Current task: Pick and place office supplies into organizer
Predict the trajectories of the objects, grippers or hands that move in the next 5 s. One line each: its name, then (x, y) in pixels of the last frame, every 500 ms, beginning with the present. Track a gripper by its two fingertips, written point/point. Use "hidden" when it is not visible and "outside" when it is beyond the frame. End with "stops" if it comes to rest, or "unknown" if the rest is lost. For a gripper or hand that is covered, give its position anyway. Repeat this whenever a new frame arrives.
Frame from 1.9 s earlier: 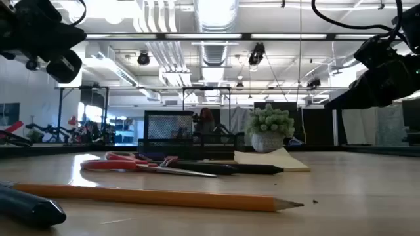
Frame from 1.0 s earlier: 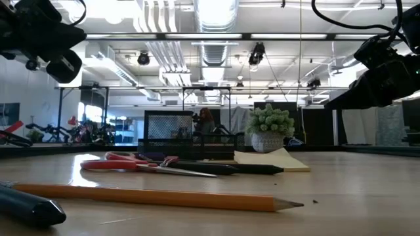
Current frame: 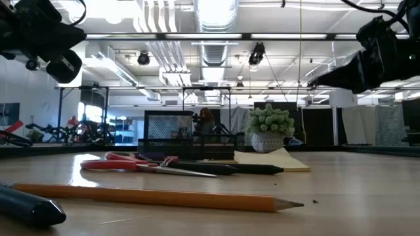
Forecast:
robot's left gripper: (84, 45)/(83, 44) (85, 45)/(85, 44) outside outside (118, 18)/(117, 9) (139, 47)/(140, 34) (164, 76)/(165, 64) (181, 98)/(181, 91) (150, 105)/(144, 99) (201, 90)/(199, 85) (249, 127)/(256, 122)
robot's right gripper: (316, 81)/(315, 82) (314, 69)/(314, 74) (312, 59)/(312, 65) (308, 30)/(308, 35) (324, 76)/(333, 84) (322, 116)/(324, 126) (281, 135)/(280, 140) (284, 147)/(279, 151) (290, 154)/(284, 157) (281, 139)/(275, 143) (294, 149)/(286, 152)

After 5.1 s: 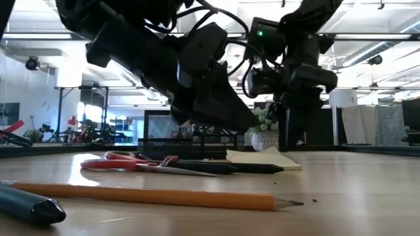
yellow sticky note pad: (264, 159) (264, 159) (262, 159) (259, 158) (255, 157) (249, 148) (237, 126) (225, 103) (217, 121) (214, 137) (217, 142)
robot's left gripper: (249, 128)/(256, 124) (253, 155)/(258, 153) (257, 166)/(260, 166) (254, 166)/(257, 166) (255, 164)/(257, 164) (256, 162)/(258, 161) (256, 141)/(258, 140) (209, 102)/(211, 100) (193, 85)/(195, 84) (189, 91)/(191, 90) (188, 90)/(191, 88)
robot's right gripper: (288, 147)/(281, 151) (267, 139)/(264, 143) (270, 138)/(266, 144) (269, 142)/(265, 149) (266, 165)/(262, 167) (261, 160)/(258, 162) (257, 126)/(257, 126) (236, 97)/(236, 97) (226, 120)/(226, 121) (226, 131)/(226, 131) (236, 125)/(236, 126)

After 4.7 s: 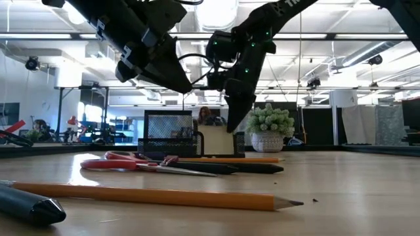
yellow sticky note pad: (215, 140) (217, 143) (220, 147) (222, 151) stops
orange pencil: (225, 160) (225, 160) (225, 160) (225, 160) (225, 156) (225, 151) (224, 149) stops
robot's left gripper: (189, 90)/(191, 89) (187, 91)/(189, 90) (179, 98)/(181, 97) (177, 101)/(179, 100) (177, 101)/(179, 100) (177, 101)/(179, 100) (170, 110)/(172, 109) (172, 122)/(177, 122) (174, 135)/(177, 135) (179, 141)/(180, 142) (182, 145)/(183, 145)
robot's right gripper: (229, 132)/(230, 132) (248, 111)/(242, 113) (277, 150)/(269, 148) (287, 154)/(284, 154) (282, 159)/(282, 159) (279, 158)/(278, 158) (278, 162)/(278, 162) stops

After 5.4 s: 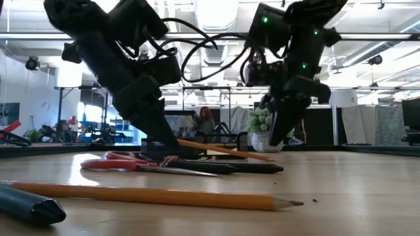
orange pencil: (220, 149) (176, 90) (151, 75) (148, 89) (152, 105) (157, 116) stops
black pen: (226, 168) (226, 168) (226, 168) (226, 168) (226, 168) (226, 168) (226, 168) (226, 168) (226, 164) (224, 158) (223, 155)
robot's left gripper: (178, 147)/(178, 147) (142, 61)/(142, 61) (122, 46)/(122, 46) (118, 67)/(118, 67) (128, 78)/(128, 78) (139, 84)/(137, 84) (146, 44)/(145, 40) (123, 24)/(122, 16) (107, 42)/(105, 35) (106, 54)/(104, 51) (128, 100)/(123, 99)
robot's right gripper: (271, 145)/(271, 145) (261, 82)/(262, 82) (264, 88)/(265, 88) (269, 104)/(270, 103) (269, 104)/(270, 103) (269, 105)/(271, 105) (286, 115)/(283, 120) (297, 140)/(295, 144) (276, 168)/(276, 168) (276, 182)/(276, 182) (277, 185)/(277, 185)

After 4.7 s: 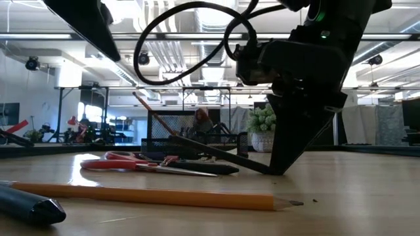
black pen: (224, 155) (223, 155) (223, 155) (222, 155) (219, 155) (182, 120) (146, 81) (151, 96) (159, 116) (161, 123) (161, 123)
robot's left gripper: (120, 60)/(117, 56) (139, 96)/(134, 89) (158, 127)/(153, 124) (185, 142)/(180, 141) (181, 148)/(179, 147) (154, 117)/(154, 116) (132, 44)/(132, 43) (142, 75)/(142, 74) (149, 101)/(148, 100) (132, 50)/(130, 41) (105, 43)/(98, 26)
robot's right gripper: (276, 183)/(276, 183) (275, 184)/(275, 184) (274, 184)/(274, 184) (273, 184)/(273, 184) (273, 184)/(273, 184) (250, 89)/(251, 89) (264, 96)/(267, 96) (267, 107)/(270, 107) (272, 113)/(274, 113) (241, 130)/(244, 131) (220, 138)/(223, 140)

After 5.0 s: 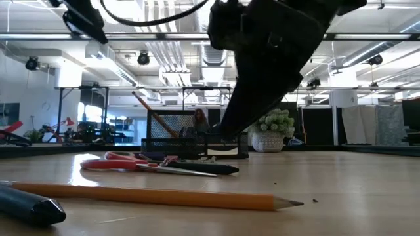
black pen: (188, 167) (182, 168) (182, 167) (178, 101) (175, 62) (175, 62) (176, 60) (170, 70) (160, 93) (157, 112) (159, 127)
red-handled scissors: (141, 165) (129, 165) (87, 168) stops
robot's left gripper: (105, 43)/(98, 26) (99, 54)/(88, 36) (105, 57)/(94, 40) (129, 43)/(127, 31) (140, 44)/(133, 32) (152, 65)/(145, 58) (159, 67)/(157, 66) (149, 76)/(149, 75) (140, 83)/(139, 83) (151, 101)/(150, 101) (150, 88)/(146, 89)
robot's right gripper: (220, 138)/(223, 140) (197, 180)/(203, 177) (211, 172)/(211, 172) (194, 71)/(194, 71) (192, 68)/(192, 68) (190, 66)/(191, 66) (192, 67)/(193, 67) (202, 66)/(207, 66) (240, 83)/(249, 80) (243, 86)/(251, 84) (235, 115)/(234, 114)

